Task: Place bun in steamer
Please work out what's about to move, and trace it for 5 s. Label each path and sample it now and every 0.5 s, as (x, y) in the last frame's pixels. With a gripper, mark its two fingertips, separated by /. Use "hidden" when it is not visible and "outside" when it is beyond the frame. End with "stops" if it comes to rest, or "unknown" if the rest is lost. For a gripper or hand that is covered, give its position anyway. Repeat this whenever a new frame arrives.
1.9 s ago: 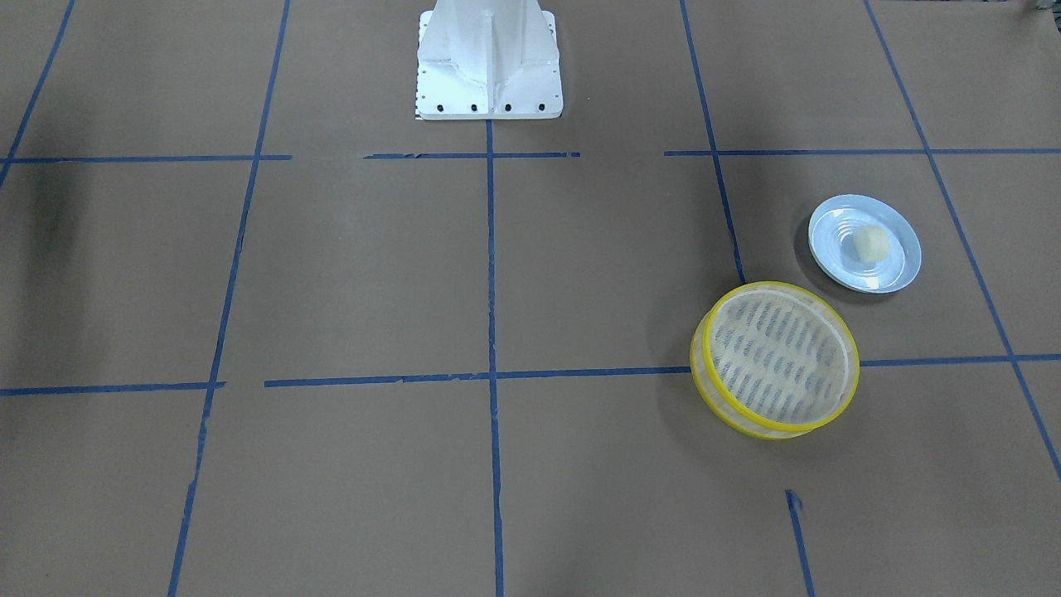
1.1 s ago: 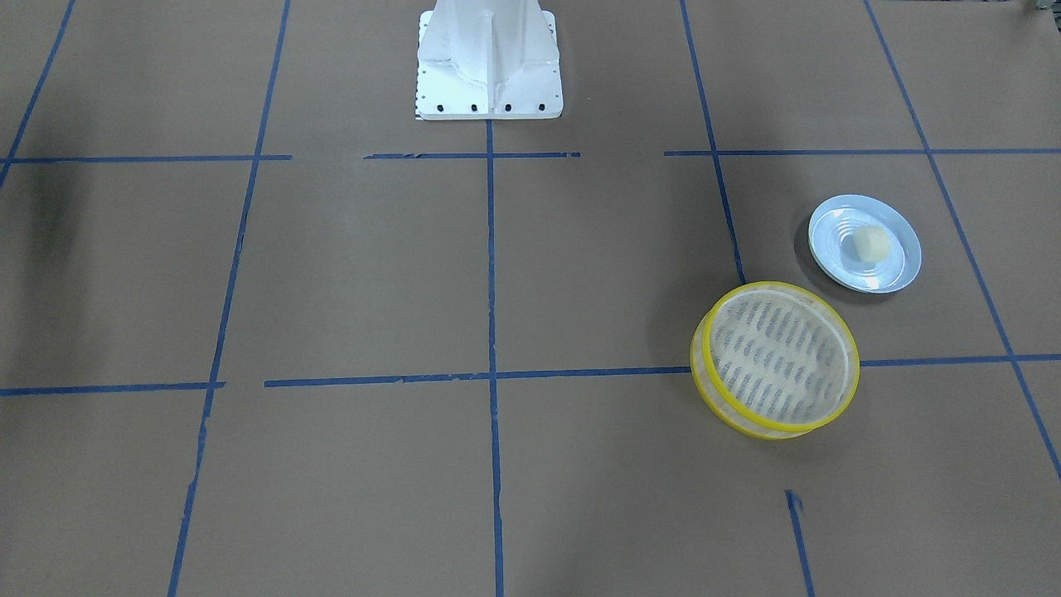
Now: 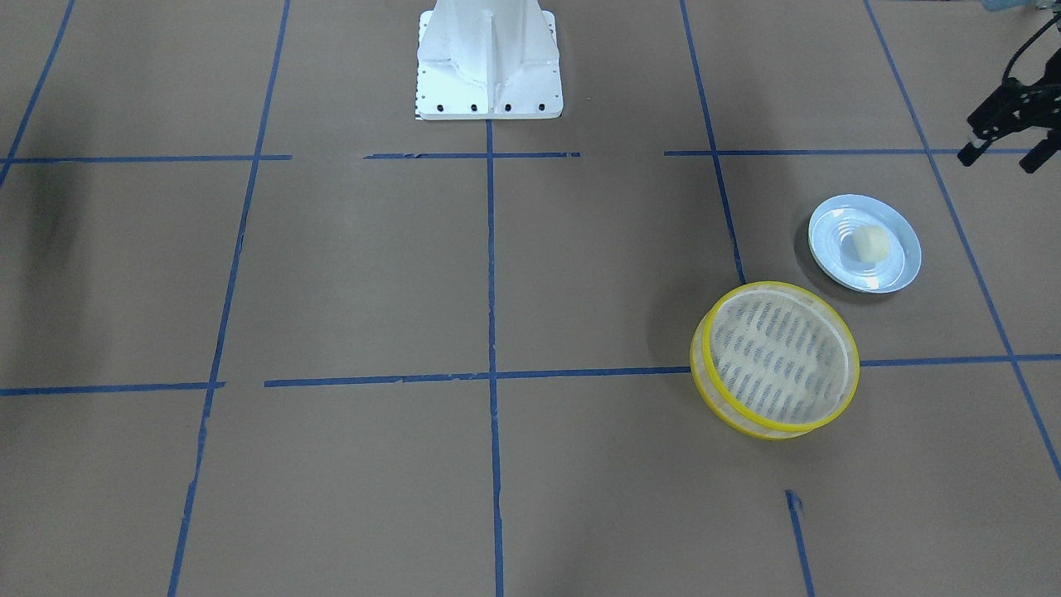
pale white bun: (870, 244) (870, 244) (870, 244) (870, 244) (870, 244) (870, 244) (870, 244) (859, 246) (848, 248) (833, 260) (809, 294)
robot's left gripper: (1003, 174)/(946, 168) (960, 205)/(904, 204) (933, 245)/(879, 244) (915, 248)/(862, 248) (909, 246)/(857, 246) (893, 242)/(842, 241) (877, 242)/(848, 242) (863, 235)/(858, 234) (863, 213)/(857, 213) (816, 261)/(812, 262) (783, 319)/(778, 319)

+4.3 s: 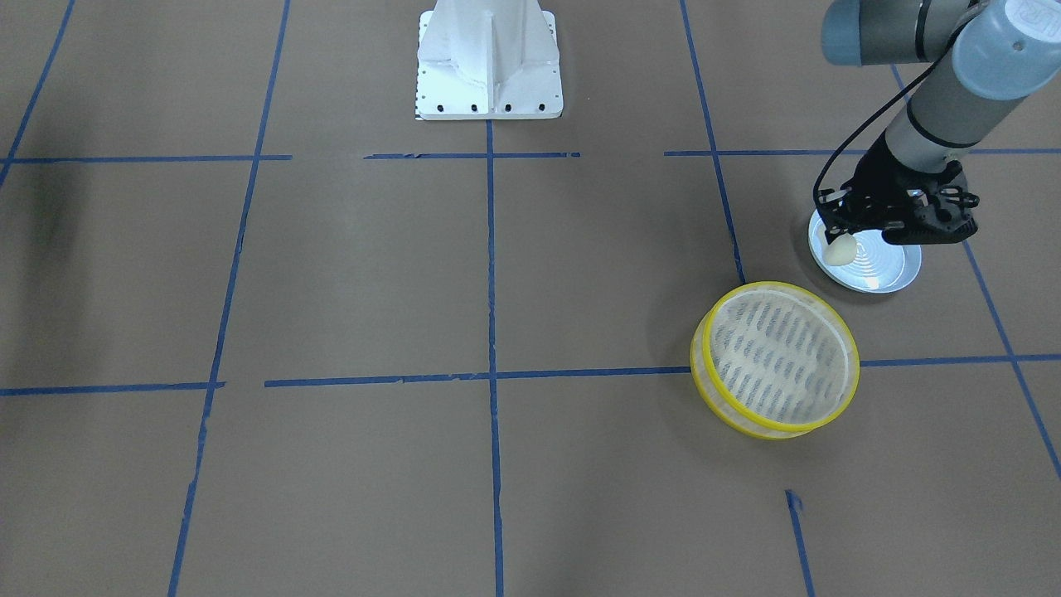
pale white bun: (841, 249) (817, 282) (793, 316) (775, 341) stops
robot's left gripper: (835, 240)/(831, 240) (788, 303)/(783, 303) (777, 338)/(772, 338) (778, 348)/(768, 348) (802, 346)/(745, 345) (803, 345)/(743, 344) (803, 345)/(743, 344) (805, 345)/(745, 344) (817, 341)/(754, 339) (934, 305)/(857, 306) outside/(1043, 275)

